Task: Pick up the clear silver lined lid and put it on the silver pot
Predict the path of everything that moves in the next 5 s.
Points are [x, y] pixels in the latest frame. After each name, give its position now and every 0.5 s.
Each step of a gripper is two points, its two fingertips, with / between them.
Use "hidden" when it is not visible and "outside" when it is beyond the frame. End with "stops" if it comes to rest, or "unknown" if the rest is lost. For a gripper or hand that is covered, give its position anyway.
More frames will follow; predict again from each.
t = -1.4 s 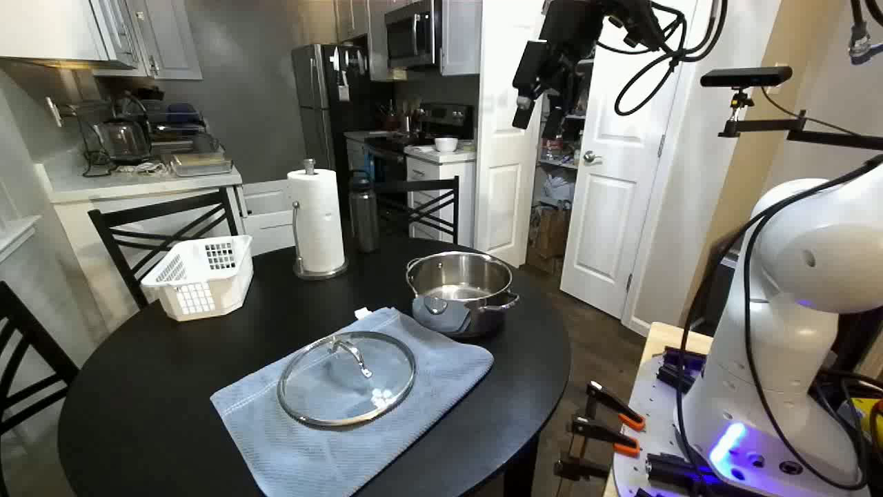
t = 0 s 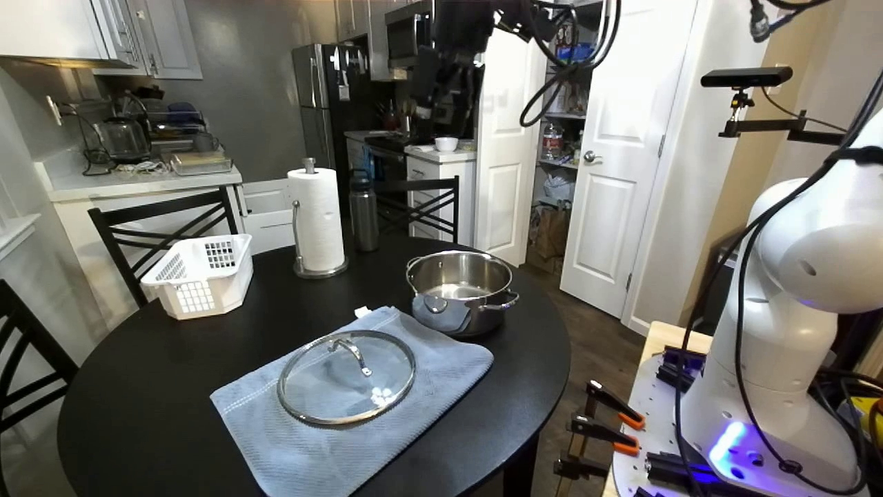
glass lid with silver rim: [346, 377] [346, 377] [346, 377] [346, 377] [346, 377] [346, 377] [346, 377] [346, 377] [346, 377] [347, 374] [351, 336]
gripper: [458, 133]/[427, 136] [427, 189]/[398, 197] [423, 188]/[393, 196] [373, 241]/[335, 252] [382, 294]/[343, 310] [373, 317]/[336, 339] [359, 331]/[322, 356] [364, 333]/[326, 357] [358, 342]/[334, 357] [348, 348]/[341, 352] [345, 333]/[338, 337]

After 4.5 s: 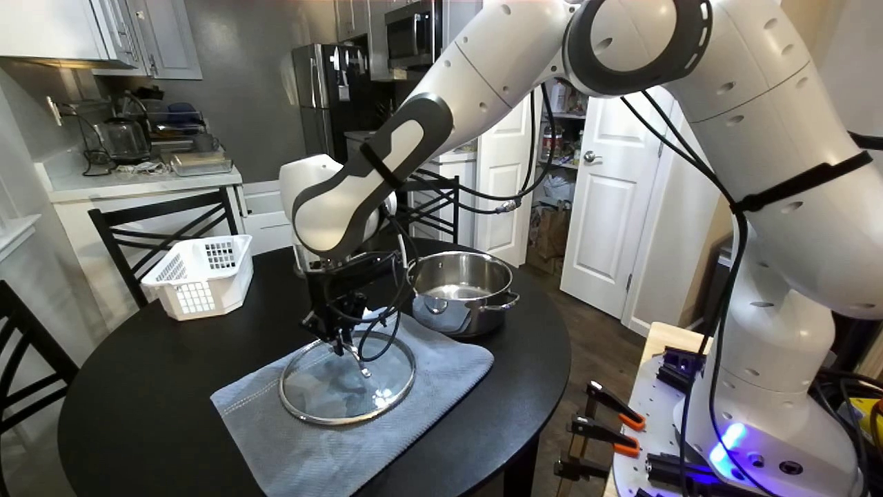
glass lid with silver rim: [346, 377] [351, 338] [356, 300] [401, 257] [439, 251] [454, 268] stops
gripper: [349, 348]/[341, 352] [345, 336]/[338, 340] [361, 276]/[354, 278] [408, 232]/[401, 233] [446, 231]/[439, 231] [458, 249]/[452, 250] [469, 249]/[463, 250] [464, 245]/[458, 246] [464, 256]/[458, 257] [462, 255]/[456, 256] [459, 250]/[453, 251]

